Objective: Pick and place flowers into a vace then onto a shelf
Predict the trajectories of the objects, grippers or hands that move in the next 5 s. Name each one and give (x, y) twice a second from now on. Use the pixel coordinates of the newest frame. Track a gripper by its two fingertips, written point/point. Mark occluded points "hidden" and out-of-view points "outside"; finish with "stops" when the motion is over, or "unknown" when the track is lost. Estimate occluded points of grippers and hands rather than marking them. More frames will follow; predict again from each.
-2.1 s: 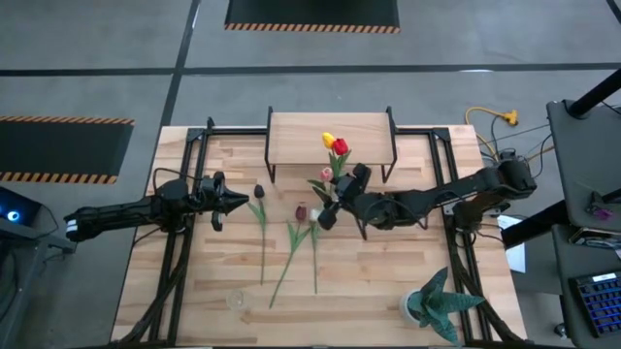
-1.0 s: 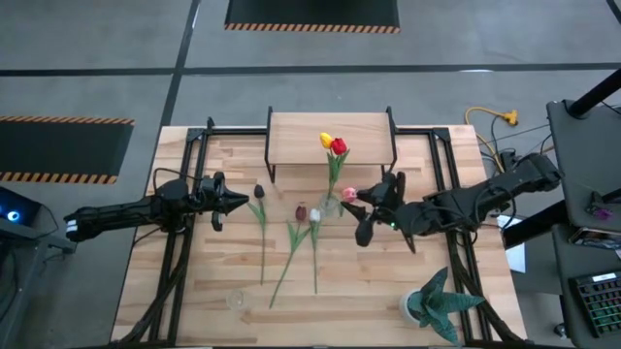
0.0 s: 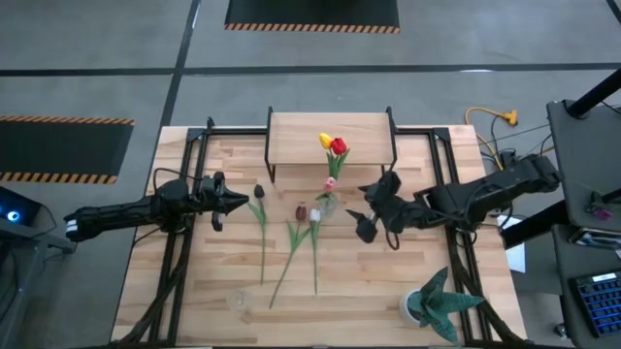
robot's left gripper: (248, 199)/(248, 200) (248, 199)/(248, 200) (248, 199)/(248, 199) (248, 196)/(248, 197) (248, 196)/(248, 197) (245, 183)/(245, 187) (211, 156)/(203, 160) (220, 139)/(219, 143) (243, 158)/(253, 159) (255, 181)/(269, 181) (253, 207)/(268, 207)
robot's right gripper: (347, 209)/(358, 189) (359, 225)/(366, 210) (349, 218)/(349, 211) (365, 205)/(365, 205) (394, 188)/(394, 188) (399, 183)/(399, 183) (400, 179)/(400, 179) (402, 172)/(402, 172) stops

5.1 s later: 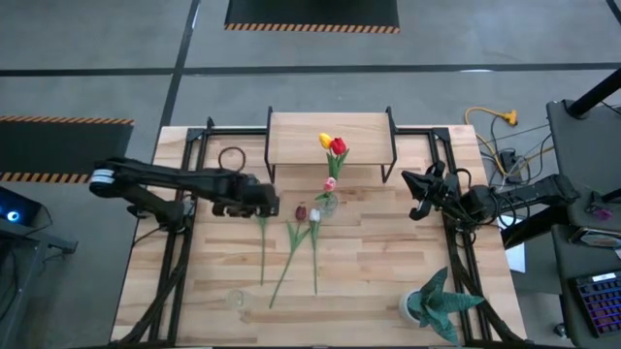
black tulip: (261, 229) (261, 229) (260, 229) (258, 229) (255, 230) (255, 230) (254, 230) (259, 217) (259, 208) (242, 217) (234, 231)
robot's left gripper: (253, 211)/(268, 211) (264, 227)/(277, 224) (260, 229)/(273, 227) (258, 229)/(260, 229) (257, 230)/(258, 230) (255, 230)/(261, 231) (257, 231)/(258, 231) (262, 222)/(262, 222) (262, 206)/(262, 206) (245, 207)/(245, 207) (222, 249)/(222, 249)

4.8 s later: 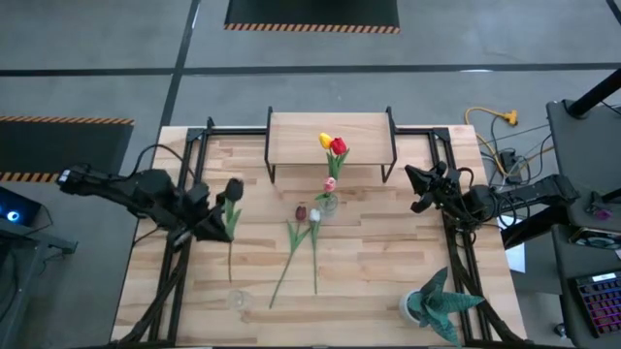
black tulip: (232, 223) (236, 242) (240, 260) (241, 268) (233, 264) (231, 274) stops
robot's left gripper: (228, 237)/(228, 237) (227, 263)/(227, 263) (237, 272)/(237, 272) (236, 281)/(236, 281) (233, 275)/(230, 277) (235, 270)/(222, 277) (233, 267)/(216, 276) (242, 275)/(227, 284) (241, 260)/(227, 269) (229, 252)/(215, 260) (223, 225)/(209, 235)
robot's right gripper: (405, 166)/(405, 166) (405, 166)/(405, 166) (406, 166)/(406, 166) (408, 163)/(408, 163) (416, 153)/(416, 153) (415, 154)/(415, 154) (414, 155)/(414, 155) stops

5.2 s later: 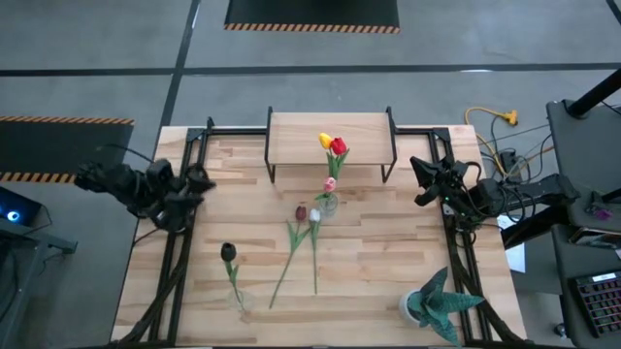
robot's left gripper: (221, 191)/(211, 204) (245, 164)/(248, 177) (273, 167)/(284, 175) (290, 186)/(302, 195) (294, 208)/(305, 217) (291, 223)/(302, 229) (293, 229)/(304, 235) (296, 231)/(306, 238) (298, 238)/(308, 245) (301, 234)/(311, 241) (293, 234)/(304, 240)

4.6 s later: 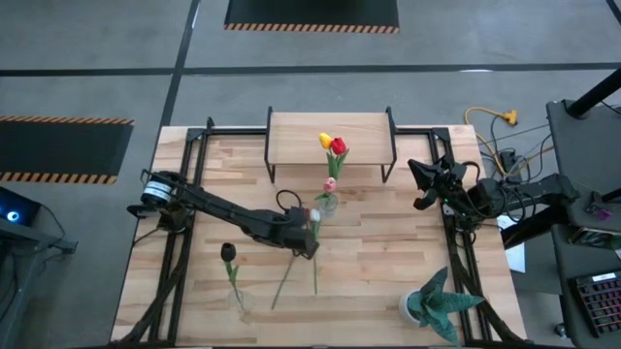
maroon tulip: (294, 253) (293, 253) (293, 253) (292, 253) (289, 252) (283, 253) (284, 244) (278, 218) (288, 215) (258, 264) (238, 292)
robot's left gripper: (298, 231)/(309, 239) (295, 236)/(307, 242) (291, 238)/(303, 243) (293, 242)/(305, 247) (293, 243)/(297, 245) (294, 243)/(294, 243) (294, 234)/(294, 234) (287, 210)/(287, 210) (296, 202)/(296, 202) (257, 253)/(257, 253) (225, 295)/(225, 295)

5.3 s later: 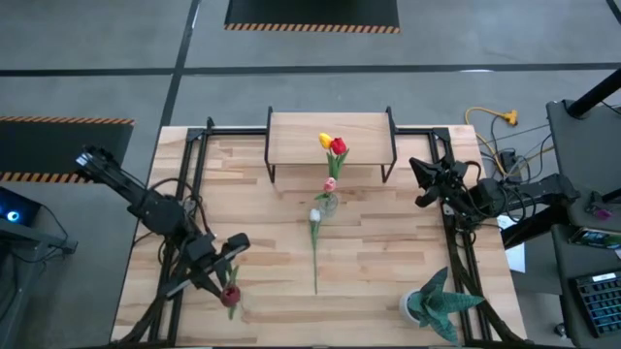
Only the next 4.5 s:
maroon tulip: (232, 298) (230, 290) (230, 289) (231, 288) (233, 287) (233, 283) (229, 281) (232, 281) (229, 279) (223, 280)
clear glass vase: (239, 302) (239, 302) (237, 302) (236, 302) (236, 302) (236, 302) (236, 302) (235, 303) (231, 304) (225, 305)
robot's left gripper: (223, 300)/(223, 300) (223, 293)/(223, 293) (227, 292)/(227, 292) (225, 291)/(225, 291) (233, 284)/(232, 284) (237, 279)/(226, 286) (219, 264)/(203, 272) (230, 273)/(217, 280) (235, 270)/(224, 279) (235, 270)/(223, 279)
robot's right gripper: (410, 159)/(410, 159) (410, 159)/(410, 159) (408, 162)/(408, 162) (391, 202)/(391, 202) (389, 209)/(389, 209) stops

